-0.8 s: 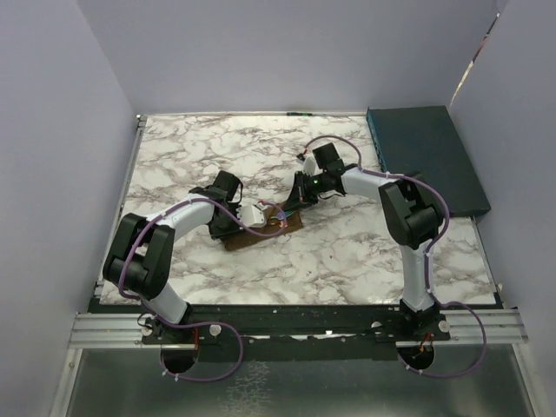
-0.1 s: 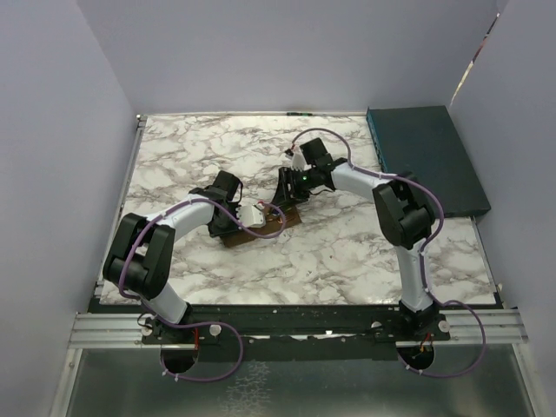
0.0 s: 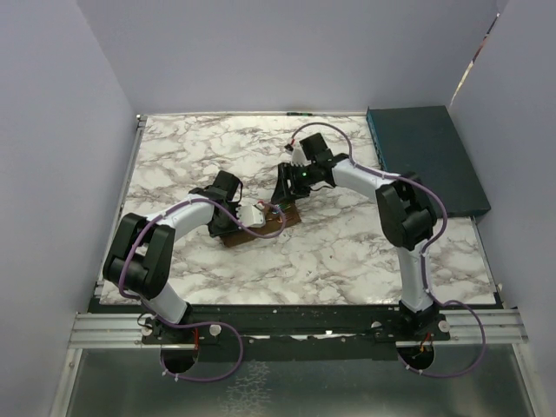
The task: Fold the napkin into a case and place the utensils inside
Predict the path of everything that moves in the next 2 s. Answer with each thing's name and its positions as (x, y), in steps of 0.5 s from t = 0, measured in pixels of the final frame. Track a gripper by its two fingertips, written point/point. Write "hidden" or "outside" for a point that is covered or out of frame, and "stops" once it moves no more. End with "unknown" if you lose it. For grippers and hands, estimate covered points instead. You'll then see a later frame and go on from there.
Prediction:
robot's left gripper: (219, 226)/(220, 234) (214, 215)/(218, 230) (197, 178)/(213, 200) (184, 195)/(211, 202) (184, 200)/(212, 202)
robot's right gripper: (273, 200)/(285, 200) (292, 204)/(294, 204) (288, 207)/(304, 206) (364, 183)/(392, 190) (404, 193)/(431, 205)

